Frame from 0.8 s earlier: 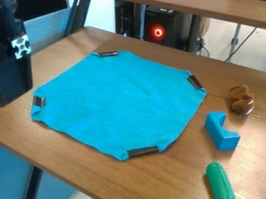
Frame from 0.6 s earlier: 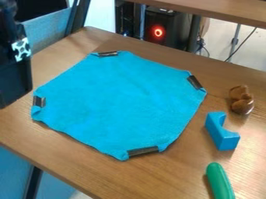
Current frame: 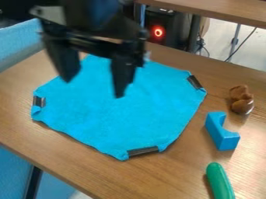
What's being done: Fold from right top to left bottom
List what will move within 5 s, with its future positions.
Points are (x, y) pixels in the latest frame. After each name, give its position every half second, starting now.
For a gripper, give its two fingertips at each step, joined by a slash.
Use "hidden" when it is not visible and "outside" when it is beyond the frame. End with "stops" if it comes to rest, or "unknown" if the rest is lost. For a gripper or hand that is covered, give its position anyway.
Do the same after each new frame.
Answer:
blue cloth with black taped corners: (118, 103) (118, 103) (118, 103) (118, 103) (118, 103) (118, 103) (117, 103) (118, 103) (114, 103) (103, 108) (93, 110)
black robot gripper: (67, 82)/(119, 98) (123, 76)/(169, 82) (161, 85)/(198, 85) (179, 89)/(210, 85) (183, 88)/(211, 84) (182, 90)/(207, 86) (180, 92)/(197, 89) (182, 85)/(191, 82) (163, 71)/(172, 68) (115, 79)/(124, 77) (71, 82)/(81, 81)

